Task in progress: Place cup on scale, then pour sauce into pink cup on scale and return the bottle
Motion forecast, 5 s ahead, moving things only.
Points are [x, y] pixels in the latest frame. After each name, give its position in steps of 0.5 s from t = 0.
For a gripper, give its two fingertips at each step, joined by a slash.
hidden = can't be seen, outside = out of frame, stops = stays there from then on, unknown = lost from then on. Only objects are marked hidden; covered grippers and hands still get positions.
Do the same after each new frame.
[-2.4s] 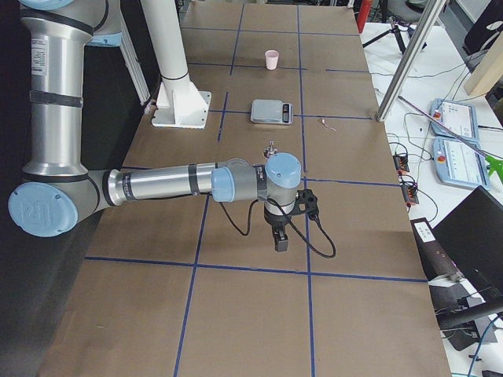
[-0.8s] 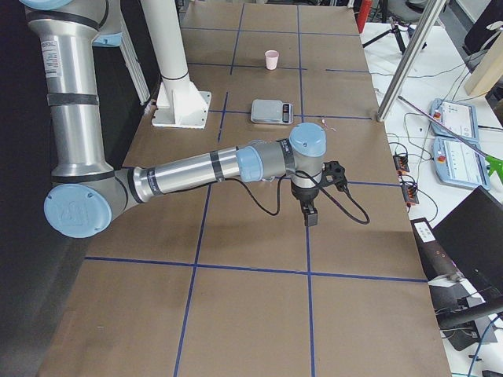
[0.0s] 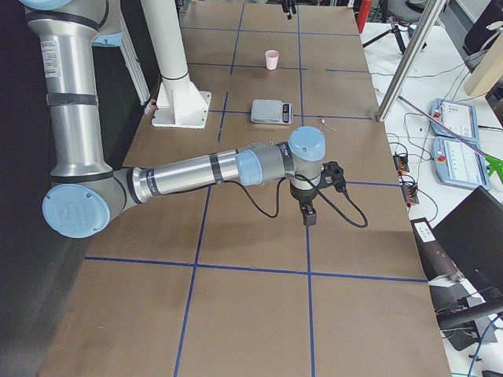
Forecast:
pink cup: [272, 60] [272, 60] [272, 60] [272, 60] [271, 60] [271, 66] [271, 75] [270, 83] [268, 92] [267, 96] [267, 98]
robot's left gripper: [298, 13]/[293, 19] [285, 35]/[283, 42] [279, 44]/[277, 50] [275, 50]/[274, 54] [274, 53]/[274, 53] [276, 52]/[276, 52] [279, 61]/[279, 62] [271, 81]/[271, 82] [270, 89]/[270, 89] [270, 93]/[270, 93] [270, 93]/[270, 93]
robot's right gripper: [299, 198]/[307, 223] [297, 200]/[305, 224] [296, 201]/[304, 226] [294, 203]/[302, 227] [293, 203]/[301, 228] stops

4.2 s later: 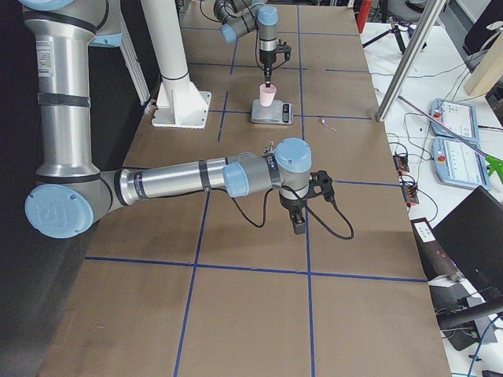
robot's left gripper: [270, 91]/[270, 91] [270, 93]/[270, 93] [270, 93]/[270, 93] [270, 92]/[270, 94] [279, 69]/[277, 77] [298, 32]/[295, 42] [304, 9]/[302, 19] outside outside stops
robot's right gripper: [290, 205]/[298, 230] [290, 204]/[298, 229] [290, 204]/[298, 229] [290, 204]/[298, 228] [291, 198]/[298, 223] [291, 194]/[298, 219] [291, 189]/[297, 213] [286, 162]/[289, 185] [270, 137]/[271, 157] [250, 142]/[250, 160] [251, 153]/[249, 169]

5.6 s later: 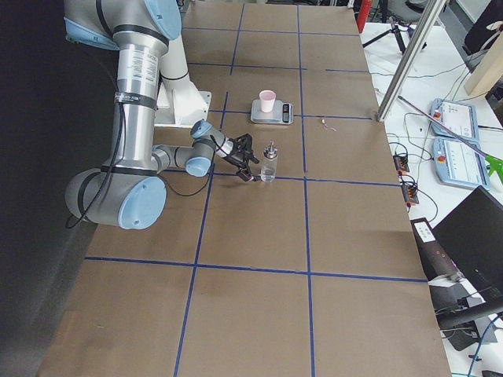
clear glass sauce bottle with metal spout: [269, 164] [269, 164] [269, 164] [269, 164] [270, 163] [270, 163] [274, 150] [278, 138] [281, 133] [281, 137] [283, 132]
robot's right gripper: [258, 164]/[257, 180] [261, 161]/[261, 177] [266, 157]/[266, 173] [271, 155]/[271, 171] [273, 155]/[274, 171] [276, 157]/[276, 168] [280, 143]/[280, 155] [283, 124]/[285, 136] [285, 125]/[287, 135] [284, 132]/[287, 142] [287, 129]/[290, 136]

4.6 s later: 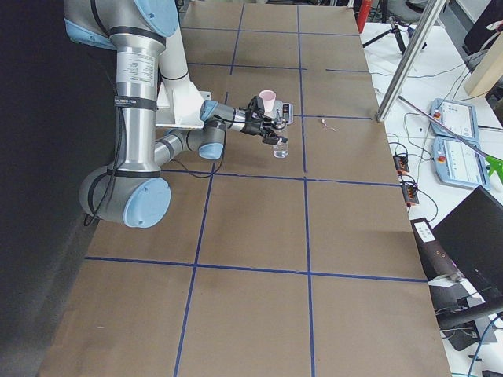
clear glass sauce bottle with metal spout: [281, 138] [283, 130] [284, 122] [283, 115] [283, 112] [284, 110] [284, 105] [284, 99] stops
robot's right gripper: [284, 133]/[287, 143] [287, 127]/[291, 134] [288, 120]/[292, 121] [284, 115]/[289, 111] [286, 113]/[290, 104] [287, 111]/[291, 101] [287, 107]/[291, 95] [288, 103]/[290, 89] stops

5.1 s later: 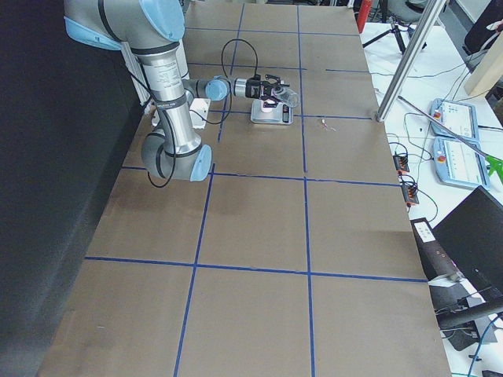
clear glass sauce bottle with metal spout: [284, 95] [284, 95] [284, 95] [284, 97] [283, 100] [281, 102] [277, 100] [273, 111] [268, 130] [267, 142] [267, 149]
robot's right gripper: [288, 101]/[290, 87] [288, 101]/[290, 87] [288, 101]/[290, 86] [288, 100]/[290, 86] [287, 102]/[289, 89] [284, 102]/[288, 93] [279, 99]/[284, 99] [277, 103]/[280, 110] [272, 128]/[274, 138] [272, 140]/[273, 151] [273, 147]/[273, 158]

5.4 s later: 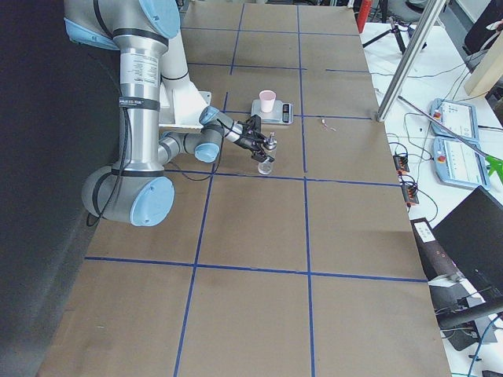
robot's right gripper: [273, 151]/[274, 161] [273, 152]/[274, 162] [273, 148]/[273, 163] [273, 148]/[273, 163] [270, 152]/[270, 167] [266, 151]/[267, 166] [259, 152]/[260, 166] [247, 160]/[248, 175] [248, 170]/[251, 186] [264, 188]/[269, 206] [285, 204]/[294, 227]

